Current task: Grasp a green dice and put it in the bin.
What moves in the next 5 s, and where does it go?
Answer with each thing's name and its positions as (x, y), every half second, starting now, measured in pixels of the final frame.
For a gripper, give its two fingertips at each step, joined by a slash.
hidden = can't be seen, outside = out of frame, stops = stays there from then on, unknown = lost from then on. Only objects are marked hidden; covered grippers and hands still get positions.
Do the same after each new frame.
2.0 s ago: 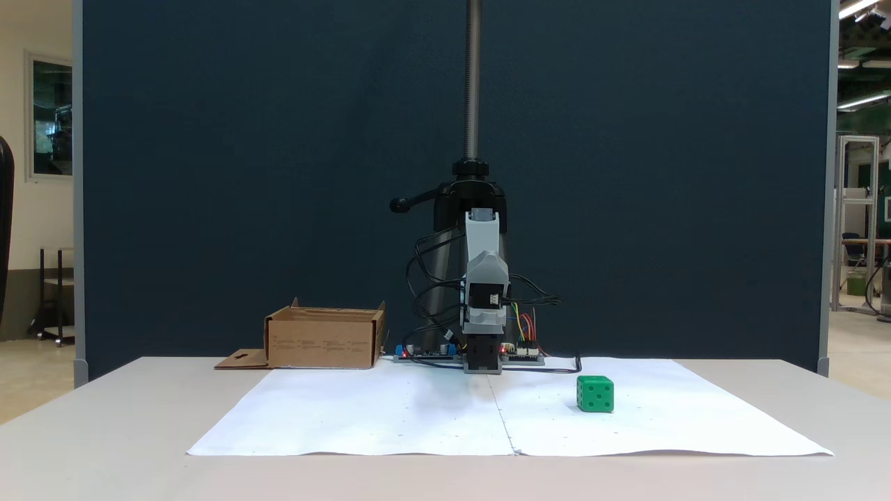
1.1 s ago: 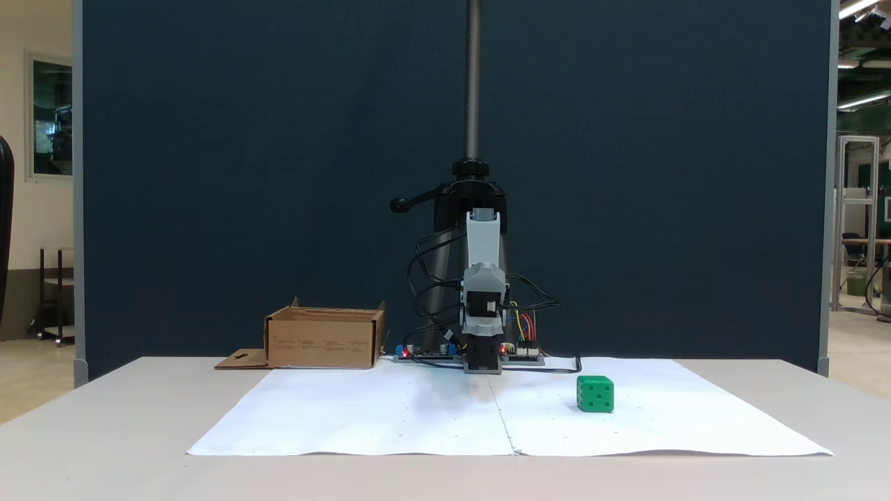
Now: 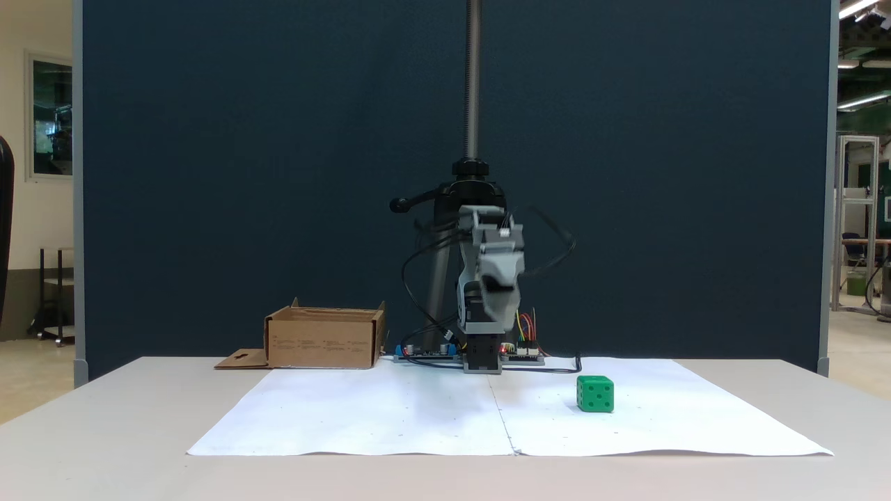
gripper: (518, 266)/(518, 302) (551, 322)/(548, 334) (577, 319)/(575, 329) (597, 348)/(592, 350) (613, 359)/(605, 361) (620, 368)/(612, 369) (627, 387)/(618, 387) (630, 400)/(621, 397) (627, 410)/(618, 405) stops

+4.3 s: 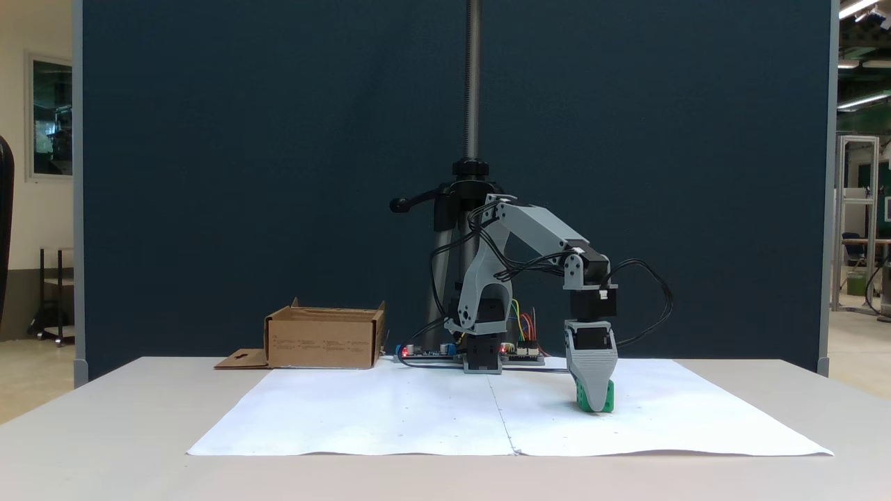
green dice: (594, 394) (594, 393) (593, 393) (592, 392) (525, 351) (459, 310) (400, 284) (351, 282) (312, 280) hidden hidden
gripper: (625, 412)/(617, 407) (624, 412)/(617, 408) (623, 413)/(617, 409) (619, 413)/(615, 411) (584, 377)/(587, 379) (482, 288)/(495, 302) (339, 262)/(355, 279) (290, 245)/(302, 260) (288, 269)/(301, 281) (296, 284)/(310, 294) (285, 281)/(314, 299)

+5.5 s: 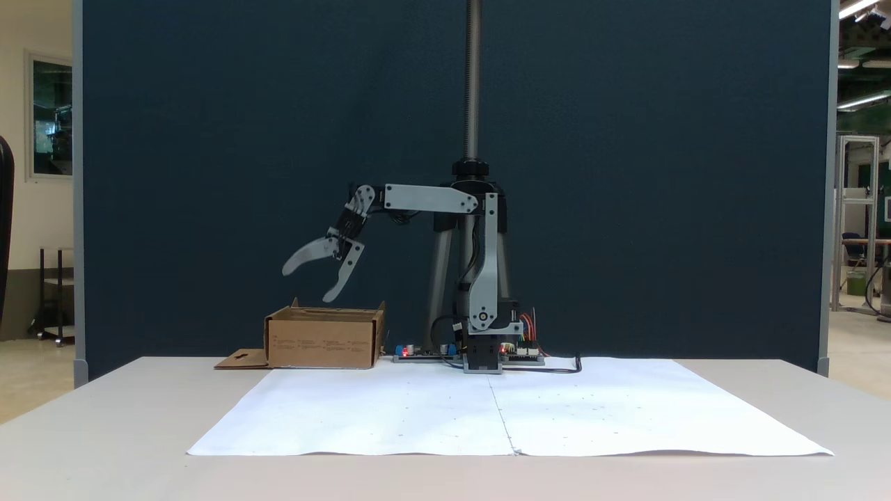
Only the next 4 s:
gripper: (271, 261)/(301, 283) (272, 234)/(302, 264) (354, 222)/(376, 261) (473, 251)/(477, 289) (486, 283)/(488, 322) (489, 308)/(490, 348) (488, 288)/(490, 333) (488, 268)/(490, 315) (488, 266)/(490, 313)

